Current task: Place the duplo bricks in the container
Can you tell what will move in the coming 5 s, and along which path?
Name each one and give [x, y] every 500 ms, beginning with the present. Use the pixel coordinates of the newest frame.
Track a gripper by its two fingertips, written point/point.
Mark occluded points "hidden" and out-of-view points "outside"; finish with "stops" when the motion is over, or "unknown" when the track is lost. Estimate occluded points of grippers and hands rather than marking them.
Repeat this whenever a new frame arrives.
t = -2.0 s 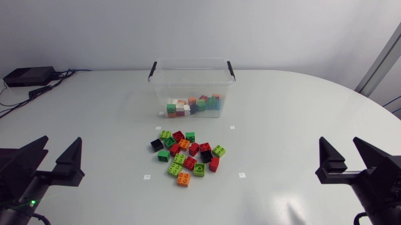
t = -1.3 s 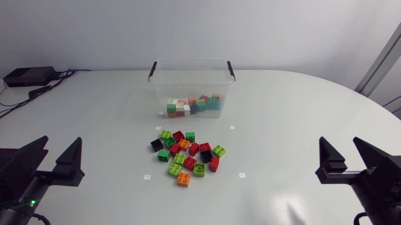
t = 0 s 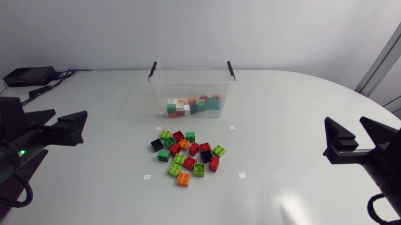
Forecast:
black duplo brick: [157, 145] [157, 145] [157, 145] [157, 145] [157, 145] hidden [151, 132] [149, 103] [160, 71] [176, 71] [188, 101]
lime green duplo brick: [219, 151] [219, 151] [219, 151] [219, 151] [219, 151] [219, 151] [219, 151] hidden hidden [225, 131] [227, 101]
robot's left gripper: [59, 114]/[92, 117] [100, 127]/[126, 136] [124, 140]/[139, 157] [139, 140]/[151, 157] [148, 138]/[159, 153] [154, 151]/[158, 157] [147, 141]/[151, 147] [143, 104]/[148, 110] [156, 76]/[162, 80] [171, 75]/[178, 78] [168, 59]/[184, 66]
robot's right gripper: [320, 121]/[356, 121] [298, 127]/[331, 124] [282, 142]/[311, 135] [264, 157]/[287, 143] [248, 160]/[267, 145] [228, 157]/[246, 141] [218, 157]/[234, 143] [214, 158]/[229, 144] [216, 158]/[222, 152] [224, 138]/[230, 133] [224, 108]/[231, 103]

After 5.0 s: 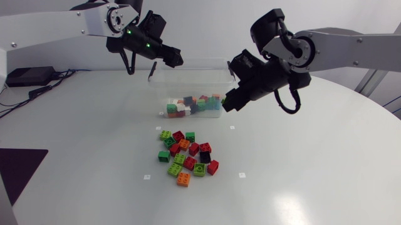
lime green duplo brick: [227, 101] [224, 63] [218, 66] [210, 73] [207, 110] stops
green duplo brick: [164, 156] [164, 156] [164, 156] [164, 156] [163, 156] [160, 156] [158, 156] [152, 146] [151, 114] [159, 80] [167, 68]
robot's left gripper: [168, 59]/[184, 66] [151, 63]/[170, 78] [159, 114]/[169, 137] [161, 128]/[165, 152] [163, 141]/[163, 165] [167, 154]/[165, 169] [166, 163]/[165, 169] [154, 147]/[154, 154] [152, 117]/[154, 124] [159, 78]/[163, 84] [170, 67]/[174, 71]
robot's right gripper: [224, 108]/[231, 103] [221, 72]/[228, 68] [214, 68]/[221, 65] [206, 66]/[213, 64] [203, 65]/[221, 59] [211, 90]/[233, 79] [213, 157]/[231, 140] [210, 176]/[224, 157] [209, 176]/[220, 161] [211, 170]/[216, 163] [221, 142]/[227, 135]

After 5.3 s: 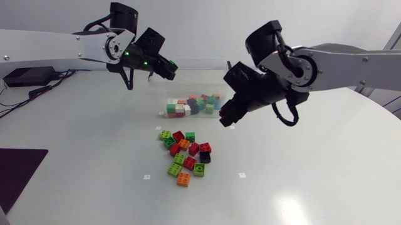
green duplo brick: [172, 65] [175, 96] stops
red duplo brick: [224, 113] [224, 88] hidden [205, 59] [205, 109] [206, 112] hidden hidden hidden hidden hidden
lime green duplo brick: [165, 136] [165, 136] [165, 136] [165, 136] [165, 136] [165, 136] [159, 131] [153, 126] [152, 99] [154, 81] [156, 69]
robot's left gripper: [172, 68]/[176, 71] [152, 54]/[170, 68] [153, 91]/[162, 113] [161, 117]/[164, 139] [164, 128]/[165, 149] [169, 132]/[168, 147] [164, 144]/[163, 151] [156, 124]/[156, 133] [154, 90]/[157, 98] [155, 86]/[158, 94] [157, 70]/[162, 78]
robot's right gripper: [221, 117]/[228, 111] [215, 84]/[222, 80] [207, 72]/[214, 68] [202, 61]/[210, 58] [198, 63]/[215, 57] [205, 83]/[225, 74] [192, 124]/[212, 112] [186, 135]/[206, 129] [183, 142]/[203, 137] [190, 137]/[207, 134] [192, 137]/[204, 135]

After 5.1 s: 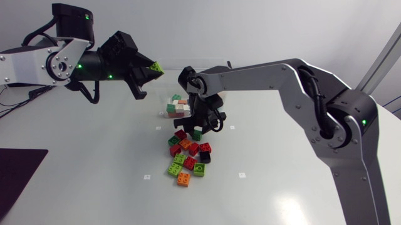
lime green duplo brick: [156, 68] [164, 68] [170, 68] [174, 91] [175, 98] stops
green duplo brick: [197, 135] [206, 138] [215, 121] [218, 87] [212, 68] [207, 70] [209, 84] [214, 102] [216, 111] hidden hidden
green duplo brick: [174, 141] [174, 141] [174, 141] [174, 141] [174, 141] [174, 141] [174, 141] [174, 141] [174, 141] [169, 141] [156, 137]
red duplo brick: [175, 149] [175, 149] [175, 149] [175, 149] [175, 149] [175, 149] [177, 148] [181, 146] [185, 144] stops
orange duplo brick: [185, 144] [185, 144] [185, 144] [185, 144] [185, 144] [185, 144] [187, 143] [189, 141] [193, 140] stops
robot's left gripper: [157, 68]/[162, 76] [165, 67]/[169, 75] [172, 67]/[177, 73] [146, 48]/[163, 67] [155, 107]/[165, 133] [162, 130]/[169, 154] [167, 136]/[173, 159] [168, 132]/[176, 153] [172, 132]/[179, 151] [178, 138]/[181, 145] [163, 133]/[166, 141]
robot's right gripper: [192, 137]/[204, 135] [201, 142]/[210, 140] [212, 123]/[222, 122] [213, 91]/[224, 91] [206, 66]/[217, 67] [201, 66]/[211, 67] [201, 70]/[223, 70] [210, 76]/[236, 76] [208, 105]/[234, 101] [204, 139]/[229, 133] [200, 154]/[224, 147]

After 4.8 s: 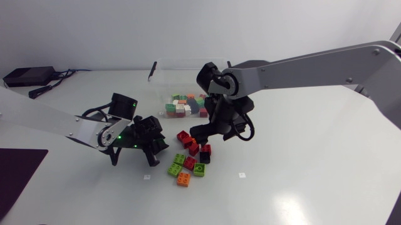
green duplo brick: [160, 143] [150, 124] [145, 107] [145, 93] hidden hidden [169, 98] stops
black duplo brick: [205, 157] [205, 157] [205, 157] [208, 152] [209, 130] [211, 108] [210, 85] [206, 73] [206, 68] [202, 81] [197, 104]
robot's left gripper: [165, 141]/[168, 149] [156, 123]/[160, 131] [152, 106]/[157, 115] [153, 82]/[159, 90] [164, 70]/[170, 77] [170, 64]/[176, 69] [159, 52]/[177, 62] [153, 84]/[169, 103] [153, 108]/[166, 130] [151, 105]/[165, 127] [157, 130]/[165, 155]
robot's right gripper: [202, 148]/[226, 142] [196, 164]/[219, 155] [199, 163]/[215, 157] [211, 163]/[219, 161] [214, 138]/[223, 136] [208, 112]/[217, 111] [206, 90]/[216, 89] [202, 77]/[210, 77] [200, 73]/[208, 73] [192, 62]/[213, 61] [200, 65]/[227, 62]

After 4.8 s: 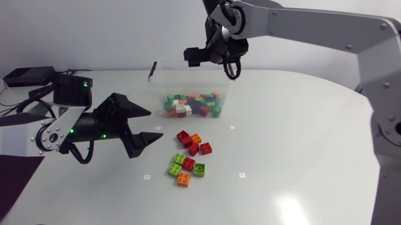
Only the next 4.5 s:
lime green duplo brick: [175, 169] [175, 169] [175, 173] [176, 176] [176, 179] [167, 164] [145, 141] [132, 119] [131, 95] [146, 75]
orange duplo brick: [183, 179] [183, 179] [184, 182] [185, 184] [187, 187] [187, 188] [187, 189] [188, 190] [189, 188] hidden
robot's left gripper: [152, 115]/[164, 138] [164, 155]/[164, 183] [174, 167]/[171, 192] [178, 171]/[175, 195] [177, 177]/[175, 191] [169, 166]/[168, 175] [143, 143]/[145, 152] [129, 122]/[133, 130] [126, 100]/[132, 107] [145, 78]/[151, 84]
robot's right gripper: [195, 67]/[219, 65] [203, 79]/[231, 74] [211, 111]/[238, 103] [211, 123]/[237, 113] [208, 132]/[233, 120] [196, 176]/[218, 160] [182, 199]/[203, 179] [179, 201]/[197, 185] [185, 196]/[193, 189] [194, 168]/[202, 163]

